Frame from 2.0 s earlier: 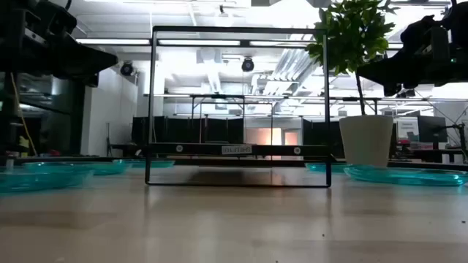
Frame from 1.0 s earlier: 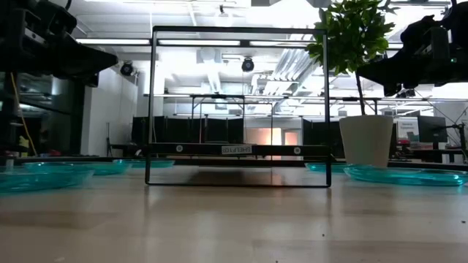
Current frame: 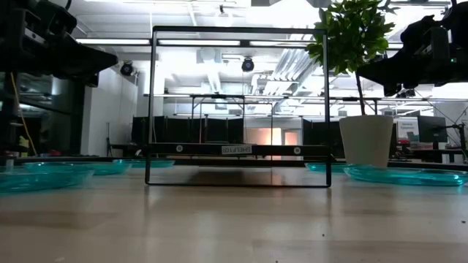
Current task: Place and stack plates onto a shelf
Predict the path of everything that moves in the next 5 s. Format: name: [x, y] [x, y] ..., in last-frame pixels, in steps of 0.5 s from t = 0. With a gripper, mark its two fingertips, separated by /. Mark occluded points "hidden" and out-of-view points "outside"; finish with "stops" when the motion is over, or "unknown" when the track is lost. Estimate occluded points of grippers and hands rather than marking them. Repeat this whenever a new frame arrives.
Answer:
robot's left gripper: [117, 61]/[117, 61] [117, 61]/[117, 61] [117, 61]/[117, 61] [119, 58]/[119, 58] [120, 47]/[120, 47] stops
robot's right gripper: [358, 73]/[358, 73] [358, 73]/[358, 73] [358, 73]/[358, 73] [358, 71]/[358, 71] [357, 61]/[357, 61] [349, 92]/[350, 96] [337, 109]/[343, 120] [370, 142]/[385, 143] [367, 157]/[383, 163] [365, 157]/[380, 163] [365, 163]/[374, 167]

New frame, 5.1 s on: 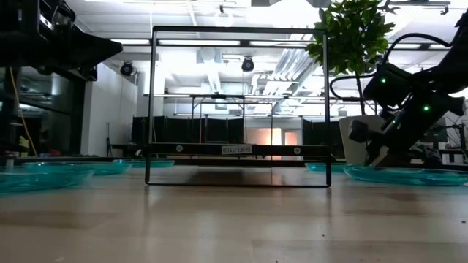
teal plastic plate: [340, 167] [339, 167] [322, 145] [299, 112] [249, 127] [244, 134] [239, 140] [235, 145] stops
robot's left gripper: [122, 48]/[122, 48] [122, 48]/[122, 48] [122, 48]/[122, 48] [122, 48]/[122, 48] [122, 44]/[122, 44] [122, 44]/[122, 44] [123, 46]/[123, 46] [123, 46]/[123, 46] [124, 47]/[124, 47] [128, 55]/[128, 55] [136, 105]/[141, 103]
robot's right gripper: [366, 165]/[375, 169] [367, 166]/[368, 167] [347, 132]/[347, 132] [322, 104]/[322, 104] [272, 116]/[272, 116] [263, 133]/[263, 133] [262, 131]/[263, 132] [261, 110]/[268, 113] [293, 79]/[296, 84] [302, 54]/[303, 60] [302, 53]/[303, 60]

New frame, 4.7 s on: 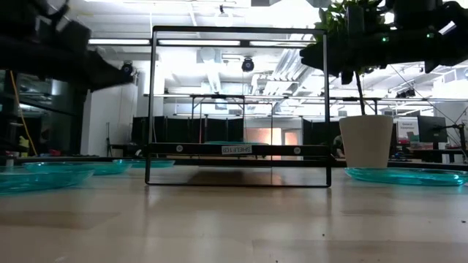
teal plastic plate: [144, 163] [144, 163] [144, 163] [144, 163] [143, 163] [142, 163] [139, 161] [125, 155] [153, 123] [206, 101] [229, 109]
black metal shelf: [238, 108] [238, 108] [238, 108] [238, 108] [238, 108] [238, 108] [238, 108] [238, 108] [238, 108] [240, 108] [255, 107]
robot's left gripper: [132, 81]/[133, 80] [137, 114]/[143, 115] [133, 149]/[138, 150] [136, 161]/[140, 163] [137, 160]/[140, 163] [134, 159]/[137, 162] [131, 163]/[133, 164] [134, 149]/[134, 149] [154, 99]/[154, 99] [199, 77]/[199, 77] [222, 114]/[222, 114]

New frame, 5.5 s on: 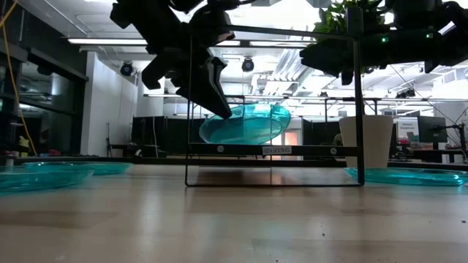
teal plastic plate: [245, 125] [246, 139] stops
teal plastic plate: [78, 168] [78, 168] [78, 168] [78, 168] [78, 168] [78, 168] [78, 168] [78, 168] [77, 168] [80, 165] [146, 117]
robot's left gripper: [227, 115]/[227, 115] [237, 108]/[234, 110] [207, 88]/[205, 92] [186, 75]/[188, 74] [182, 62]/[184, 59] [175, 84]/[177, 81] [132, 122]/[135, 119] [119, 153]/[122, 150] [115, 163]/[115, 161] [103, 164]/[103, 164] [130, 119]/[130, 119]
robot's right gripper: [301, 54]/[302, 60] [301, 54]/[302, 60] [301, 56]/[302, 62] [301, 59]/[302, 65] [301, 60]/[302, 66] [301, 64]/[303, 70] stops

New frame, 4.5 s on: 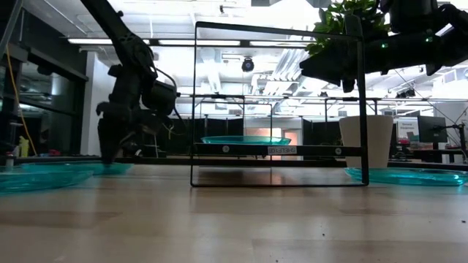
teal plastic plate: [76, 168] [141, 121] [207, 88] [239, 102] [244, 120] [245, 129] [246, 138] stops
robot's left gripper: [105, 164]/[105, 164] [126, 125]/[126, 125] [196, 70]/[196, 70] [206, 108]/[206, 108] [216, 124]/[216, 124] [216, 125]/[218, 124] [210, 122]/[216, 119] [208, 100]/[213, 96] [197, 75]/[199, 70] [196, 62]/[196, 56] [196, 65]/[196, 58]
robot's right gripper: [301, 66]/[303, 72] [301, 66]/[303, 72] [301, 66]/[303, 72] [301, 66]/[303, 72] [302, 66]/[303, 72] [302, 66]/[303, 72] [302, 66]/[303, 72] [302, 69]/[303, 75] [306, 69]/[308, 75] [404, 135]/[412, 137] [437, 175]/[449, 178]

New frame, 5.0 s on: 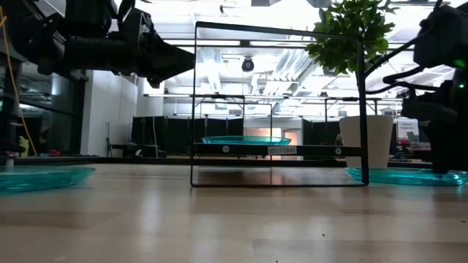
teal plastic plate: [407, 176] [397, 166] [388, 156] [388, 173] [388, 174] [388, 174] [350, 174] [312, 173] stops
robot's right gripper: [437, 175]/[449, 178] [422, 172]/[424, 172] [408, 137]/[408, 137] [377, 92]/[377, 92] [416, 152]/[416, 153] [403, 160]/[417, 167] [394, 166]/[408, 174] [376, 158]/[387, 166] [347, 139]/[354, 146] [338, 134]/[342, 140] [340, 163]/[344, 165]

